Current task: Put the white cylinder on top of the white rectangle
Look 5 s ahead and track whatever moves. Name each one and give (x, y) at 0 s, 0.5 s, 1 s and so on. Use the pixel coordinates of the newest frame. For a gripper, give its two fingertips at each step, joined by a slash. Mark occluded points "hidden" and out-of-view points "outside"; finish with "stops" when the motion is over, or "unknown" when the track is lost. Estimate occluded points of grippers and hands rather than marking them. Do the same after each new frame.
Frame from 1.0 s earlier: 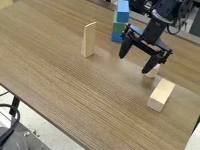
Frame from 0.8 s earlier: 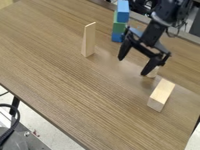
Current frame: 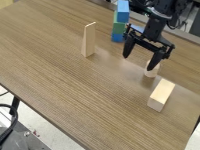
pale wooden cylinder: (152, 69) (152, 69) (152, 69) (152, 68) (152, 67) (152, 66) (155, 70) (159, 75) (163, 80) (165, 82) (165, 82)
black robot gripper: (125, 57)/(148, 70) (128, 59)/(152, 71) (132, 62)/(156, 74) (135, 64)/(156, 74) (138, 65)/(157, 74) (141, 67)/(158, 74) (145, 71)/(161, 79) (149, 76)/(166, 85) (153, 80)/(170, 90) (154, 80)/(173, 91) (153, 77)/(176, 90)

